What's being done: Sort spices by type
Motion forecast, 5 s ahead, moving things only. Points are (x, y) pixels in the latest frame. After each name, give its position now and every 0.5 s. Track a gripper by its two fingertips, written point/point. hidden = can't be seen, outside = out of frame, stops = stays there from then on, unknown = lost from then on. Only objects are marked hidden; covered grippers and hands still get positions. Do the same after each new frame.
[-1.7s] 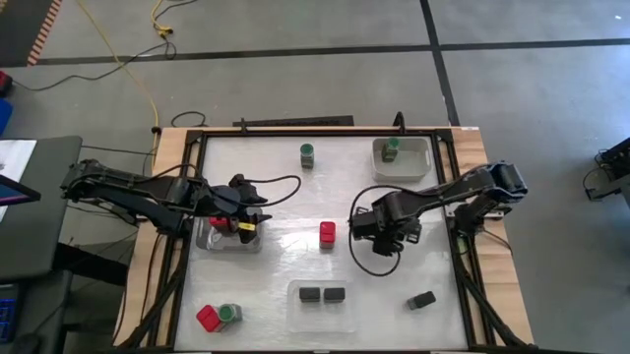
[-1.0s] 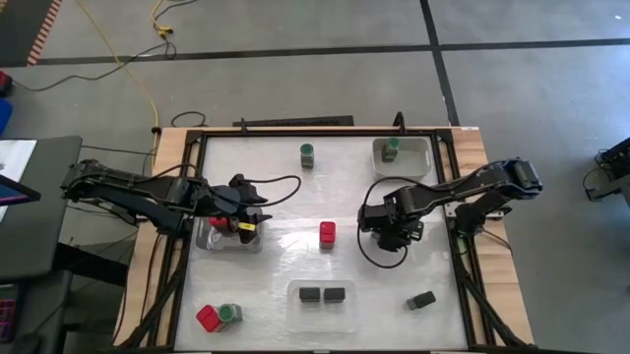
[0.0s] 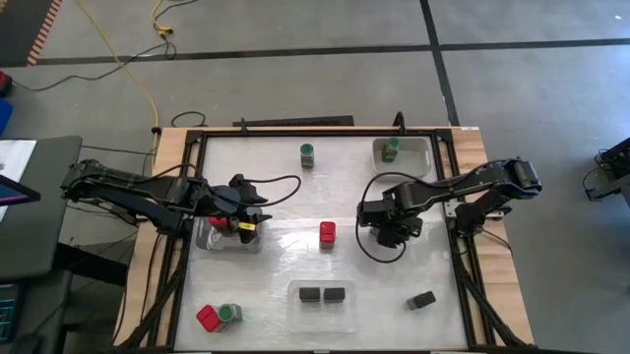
green-capped spice bottle: (381, 228) (381, 228) (381, 228) (381, 228) (381, 228) (381, 228) (381, 228) (381, 228) (381, 228) (391, 204) (401, 180)
robot's right gripper: (390, 229)/(375, 224) (391, 229)/(375, 224) (392, 227)/(375, 221) (395, 227)/(374, 215) (385, 218)/(388, 196) (380, 224)/(387, 203) (381, 232)/(388, 212) (380, 235)/(386, 218) (380, 232)/(384, 220) (376, 225)/(383, 215) (400, 185)/(403, 173)

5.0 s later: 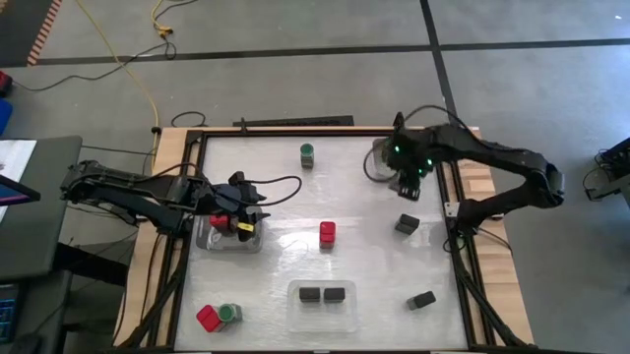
green-capped spice bottle: (401, 180) (406, 164) (408, 155) (407, 152) stops
robot's right gripper: (400, 185)/(403, 173) (408, 169)/(407, 156) (411, 162)/(411, 150) (410, 154)/(410, 143) (410, 159)/(409, 148) (407, 155)/(407, 144) (406, 153)/(407, 140) stops

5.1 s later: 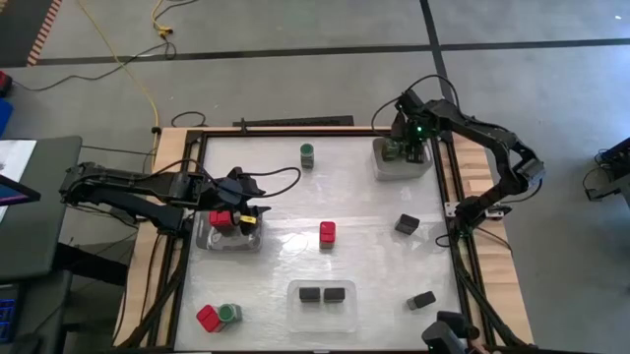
robot's right gripper: (407, 149)/(408, 136) (407, 149)/(408, 136) (407, 149)/(408, 136) (407, 150)/(409, 133) (412, 138)/(423, 125) (418, 151)/(436, 143) (406, 180)/(424, 174) (405, 214)/(423, 208) (396, 223)/(414, 216) stops

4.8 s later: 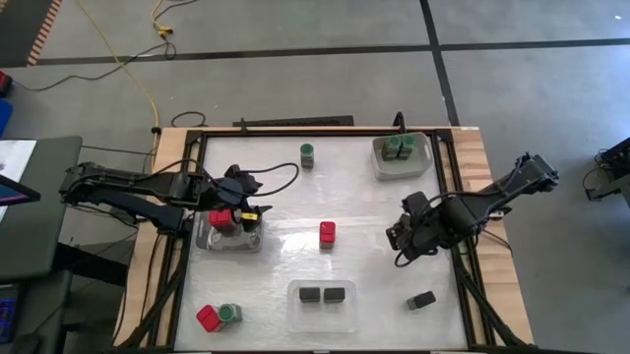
robot's left gripper: (265, 185)/(272, 205) (265, 185)/(273, 205) (268, 186)/(275, 207) (304, 195)/(303, 219) (328, 218)/(310, 232) (339, 231)/(318, 236) (338, 237)/(319, 240) (331, 232)/(324, 234) (315, 217)/(313, 219) (320, 213)/(319, 216) (330, 213)/(330, 216)
robot's right gripper: (397, 229)/(415, 221) (394, 226)/(412, 218) (396, 231)/(413, 222) (398, 237)/(414, 226) (401, 246)/(416, 234) stops

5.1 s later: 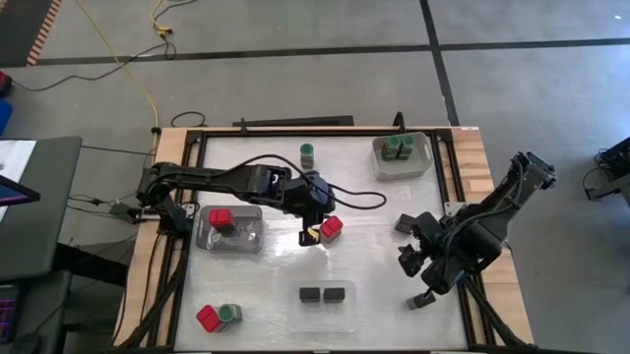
red-lidded spice tin: (331, 230) (331, 230) (331, 230) (331, 230) (331, 230) (331, 230) (331, 230) (323, 225) (274, 211) (238, 213) (244, 225)
robot's left gripper: (330, 213)/(330, 216) (334, 212)/(334, 216) (325, 207)/(327, 224) (322, 188)/(332, 206) (328, 203)/(339, 218) (326, 221)/(337, 234) (326, 223)/(336, 235) (324, 221)/(330, 232) (268, 189)/(272, 203) (241, 204)/(243, 218) (245, 219)/(244, 232)

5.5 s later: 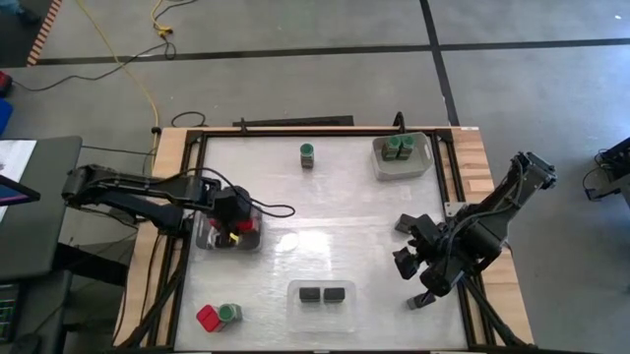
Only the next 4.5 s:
robot's left gripper: (247, 218)/(245, 231) (246, 216)/(243, 228) (247, 213)/(245, 226) (247, 211)/(245, 228) (246, 209)/(244, 225) (245, 209)/(245, 225) (246, 208)/(245, 226) (249, 204)/(249, 223) (238, 203)/(239, 222) (237, 226)/(233, 246)

